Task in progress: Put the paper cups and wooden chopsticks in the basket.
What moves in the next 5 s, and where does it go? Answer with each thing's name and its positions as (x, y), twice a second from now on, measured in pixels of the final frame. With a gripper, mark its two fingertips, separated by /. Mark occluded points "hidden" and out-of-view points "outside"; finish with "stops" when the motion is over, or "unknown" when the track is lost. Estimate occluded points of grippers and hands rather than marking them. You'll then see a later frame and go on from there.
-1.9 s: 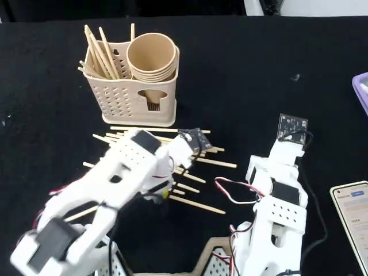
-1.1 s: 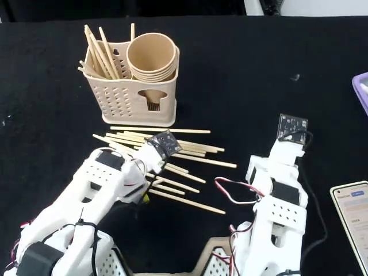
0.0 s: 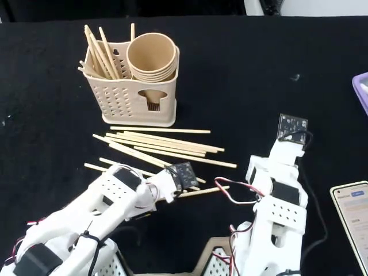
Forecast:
wooden chopstick: (177, 196) (171, 182) (135, 131) (78, 61) (77, 32) (89, 31) (97, 38) (112, 43) (99, 45) (113, 62) (113, 62)
wooden chopstick: (128, 204) (132, 193) (106, 152) (76, 91) (90, 50) (100, 47) (104, 54) (115, 61) (109, 62) (129, 62) (118, 62)
left gripper: (141, 199)/(144, 205) (140, 189)/(143, 195) (109, 146)/(113, 151) (72, 76)/(81, 77) (58, 14)/(70, 12) (76, 17)/(87, 14) (93, 39)/(102, 36) (110, 49)/(118, 47) (100, 53)/(108, 50) (101, 52)/(117, 47) (87, 69)/(106, 69)

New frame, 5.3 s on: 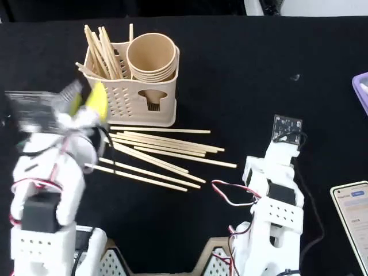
wooden chopstick: (149, 173) (149, 173) (149, 173) (149, 173) (149, 173) (149, 173) (149, 178) (149, 181) stops
left gripper: (79, 79)/(100, 82) (97, 122)/(116, 136) (116, 165)/(132, 189) (117, 162)/(131, 186) (120, 162)/(132, 186) (122, 163)/(133, 186) (122, 170)/(130, 189) (123, 176)/(128, 192) (122, 173)/(128, 195) (123, 171)/(129, 195) (124, 176)/(128, 188)

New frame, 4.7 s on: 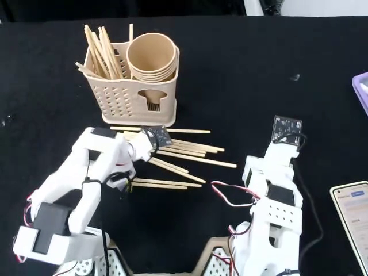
wooden chopstick: (135, 184) (132, 181) (131, 179) (127, 156) (107, 93) (68, 39) (81, 42) (89, 46) (101, 67) (103, 72) (103, 72)
wooden chopstick: (149, 181) (148, 176) (148, 172) (142, 148) (112, 82) (66, 33) (79, 36) (99, 58) (105, 68) stops
wooden chopstick: (157, 163) (155, 150) (152, 130) stops
left gripper: (124, 171)/(129, 192) (124, 175)/(127, 185) (123, 176)/(125, 183) (115, 158)/(120, 164) (96, 102)/(104, 105) (63, 36)/(77, 33) (77, 40)/(88, 37) (81, 42)/(99, 33) (77, 37)/(98, 29) (67, 98)/(87, 94) (61, 152)/(80, 150)
right gripper: (265, 172)/(273, 174) (265, 172)/(273, 174) (265, 172)/(273, 174) (265, 172)/(273, 174) (265, 172)/(273, 174) (265, 172)/(273, 174) (265, 172)/(273, 174) (265, 172)/(273, 174) (265, 172)/(273, 174) (264, 173)/(272, 175) (243, 172)/(252, 171)

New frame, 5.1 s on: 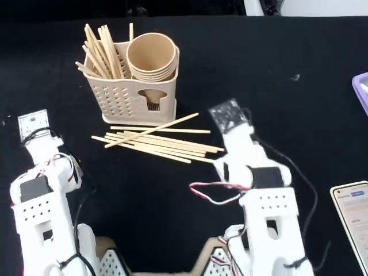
wooden chopstick: (160, 130) (160, 130) (160, 130) (160, 130) (160, 130) (160, 130) (160, 130) (160, 130) (160, 131) (160, 134) (159, 141)
right gripper: (238, 172)/(247, 170) (212, 164)/(220, 159) (208, 157)/(215, 151) (218, 140)/(225, 136) (223, 122)/(232, 122) (206, 119)/(216, 120) (203, 120)/(212, 121) (202, 120)/(211, 121) (200, 121)/(209, 122) (199, 136)/(207, 135) (197, 150)/(205, 149)

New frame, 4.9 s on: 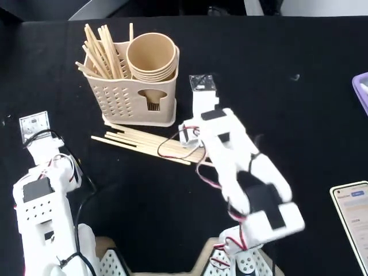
wooden chopstick: (141, 151) (141, 151) (139, 155) (138, 159) (138, 159) (138, 159) (134, 164) (130, 169) (125, 175) stops
wooden chopstick: (187, 159) (187, 159) (183, 167) (180, 172) (180, 172) (180, 174) (178, 178) (177, 183) (175, 187) (175, 189) (175, 190)
wooden chopstick: (159, 141) (159, 142) (156, 150) (154, 156) (154, 156) (154, 157) (151, 164) (149, 172) (146, 179) (146, 181) (145, 182)
wooden chopstick: (173, 146) (173, 147) (171, 150) (170, 153) stops
wooden chopstick: (166, 147) (166, 148) (163, 152) (162, 155) stops
wooden chopstick: (155, 146) (155, 147) (153, 151) (152, 154) stops
wooden chopstick: (154, 149) (154, 149) (152, 154) (150, 157) stops
left gripper: (61, 163)/(79, 161) (61, 163)/(80, 161) (62, 163)/(80, 160) (62, 163)/(80, 160) (52, 164)/(70, 160) (36, 170)/(53, 164) (43, 172)/(60, 167) (49, 175)/(67, 171) (56, 177)/(74, 174) stops
right gripper: (198, 150)/(206, 148) (193, 151)/(201, 149) (186, 163)/(194, 160) (184, 172)/(193, 168) (172, 184)/(185, 171) (168, 191)/(181, 174) (167, 194)/(178, 178) (165, 196)/(175, 183) (164, 199)/(173, 187) (156, 200)/(166, 185) (153, 198)/(161, 187)

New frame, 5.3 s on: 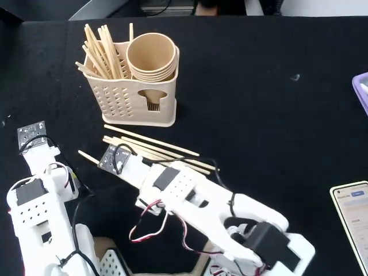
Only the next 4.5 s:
wooden chopstick: (103, 72) (103, 72) (103, 72) (103, 72) (103, 72) (103, 72) (103, 72) (103, 74) (102, 79) (102, 81)
wooden chopstick: (124, 177) (131, 176) (135, 167) (135, 146) (135, 125) (109, 52) (108, 40) (98, 53) (100, 76) (101, 81)
wooden chopstick: (145, 183) (142, 182) (140, 172) (139, 151) (138, 129) (112, 55) (111, 43) (114, 54) (124, 57) (126, 57)
right gripper: (153, 196)/(158, 189) (150, 192)/(155, 187) (149, 183)/(153, 179) (150, 166)/(156, 161) (152, 148)/(159, 143) (109, 68)/(119, 60) (103, 46)/(113, 39) (103, 51)/(118, 41) (123, 66)/(144, 53) (155, 159)/(171, 147)

